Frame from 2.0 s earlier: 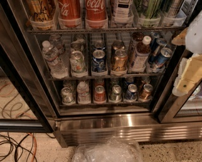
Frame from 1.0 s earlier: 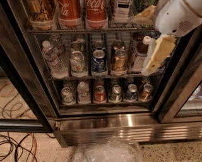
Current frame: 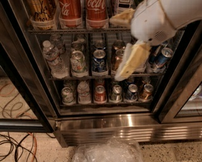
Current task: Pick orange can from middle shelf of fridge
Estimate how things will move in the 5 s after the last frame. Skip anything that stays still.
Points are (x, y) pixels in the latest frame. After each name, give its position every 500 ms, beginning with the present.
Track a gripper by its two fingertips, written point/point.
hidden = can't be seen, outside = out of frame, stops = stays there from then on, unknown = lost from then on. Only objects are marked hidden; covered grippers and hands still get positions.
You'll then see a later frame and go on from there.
robot gripper with yellow fingers: (110, 20)/(116, 79) (94, 24)/(92, 83) (79, 28)/(67, 87) (78, 24)/(66, 84) (71, 24)/(56, 84) (63, 24)/(38, 85) (57, 25)/(19, 84) (55, 20)/(15, 79) (53, 14)/(8, 72) (53, 13)/(1, 64) (60, 18)/(2, 60)

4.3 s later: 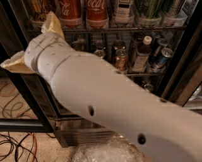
robot gripper with yellow fingers: (51, 12)/(1, 65) (58, 16)/(2, 62) (59, 16)/(1, 58) (58, 12)/(0, 54) (56, 6)/(0, 40) (55, 0)/(0, 27) (56, 0)/(0, 21) (57, 0)/(0, 15) (58, 0)/(0, 13) (59, 0)/(0, 14) (58, 0)/(0, 17)

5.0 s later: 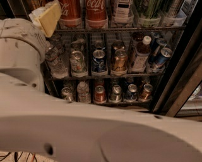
robot gripper with yellow fingers: (58, 0)/(0, 17) (51, 3)/(0, 18) (50, 8)/(1, 20) (52, 13)/(5, 22) (53, 10)/(10, 18) (52, 6)/(11, 13) (51, 4)/(11, 11) (51, 3)/(15, 10) (54, 4)/(24, 10) (52, 5)/(25, 10) (51, 5)/(25, 10)

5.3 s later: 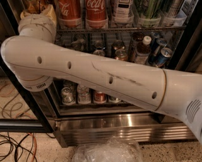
orange LaCroix can: (39, 12) (37, 10) (36, 10) (35, 10) (35, 10) (30, 4) (21, 0) (21, 8) (31, 18) (32, 27) (34, 30)
robot gripper with yellow fingers: (50, 5)/(26, 10) (50, 3)/(24, 8) (49, 3)/(23, 8) (49, 3)/(22, 8) (50, 3)/(22, 8) (45, 0)/(15, 3) (36, 0)/(4, 0) (40, 6)/(3, 11) (51, 20)/(11, 23) (51, 29)/(11, 31) (53, 32)/(14, 33)

